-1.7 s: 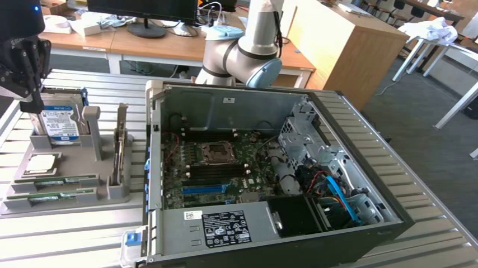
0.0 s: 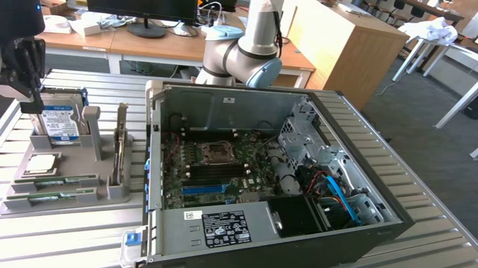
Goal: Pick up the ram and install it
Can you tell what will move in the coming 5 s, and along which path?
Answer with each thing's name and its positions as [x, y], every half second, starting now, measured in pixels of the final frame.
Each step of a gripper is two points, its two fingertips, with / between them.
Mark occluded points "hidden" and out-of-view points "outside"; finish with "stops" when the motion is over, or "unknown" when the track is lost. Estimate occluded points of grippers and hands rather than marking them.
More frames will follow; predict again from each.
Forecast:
gripper: [35, 111]/[35, 111] [36, 111]/[36, 111] [36, 111]/[36, 112] [36, 111]/[36, 111] [36, 111]/[36, 112] [38, 108]/[34, 116] [38, 108]/[34, 116] [39, 109]/[34, 116] [39, 111]/[35, 119] [40, 113]/[36, 121] [41, 116]/[37, 124]

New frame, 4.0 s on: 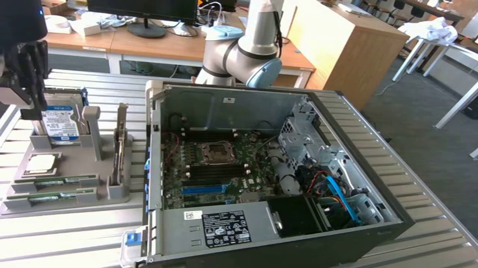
gripper: [39, 111]/[35, 119] [40, 113]/[36, 121] [41, 116]/[37, 124] [42, 118]/[38, 126] [42, 119]/[38, 127] [43, 121]/[39, 129] [44, 123]/[39, 131] [44, 124]/[40, 132] [45, 126]/[41, 134] stops

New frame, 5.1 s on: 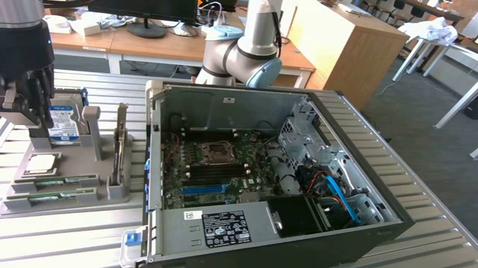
gripper: [46, 128]/[41, 136] [46, 129]/[42, 138] [47, 131]/[43, 139] [47, 132]/[43, 140] [47, 134]/[44, 142] [48, 135]/[44, 143] [48, 136]/[45, 144] [49, 138]/[45, 146] [49, 139]/[46, 147] stops

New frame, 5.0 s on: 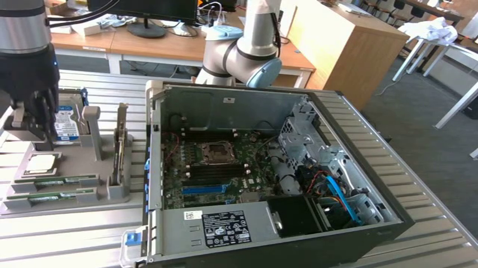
gripper: [50, 142]/[47, 150] [51, 143]/[47, 151] [51, 144]/[47, 152] [51, 145]/[48, 153] [52, 146]/[48, 154] [52, 147]/[49, 156] [53, 149]/[49, 157] [53, 150]/[50, 158] [54, 151]/[50, 160] stops

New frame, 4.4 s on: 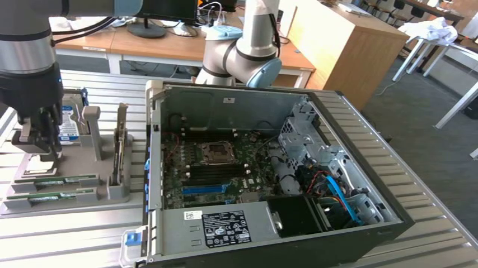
gripper: [54, 152]/[51, 161] [54, 154]/[51, 162] [55, 155]/[51, 163] [55, 156]/[52, 164] [56, 157]/[52, 165] [56, 158]/[53, 166] [56, 159]/[53, 167] stops

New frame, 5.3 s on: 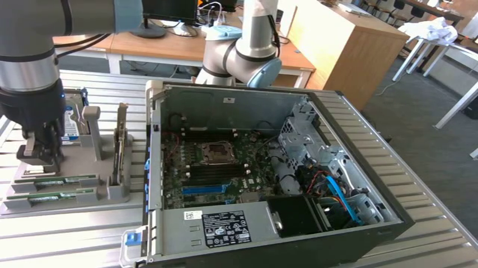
gripper: [56, 163]/[53, 171] [56, 165]/[52, 174] [55, 168]/[51, 176] [54, 170]/[50, 179] [53, 171]/[50, 179] [54, 171]/[50, 180] [54, 173]/[51, 181] stops

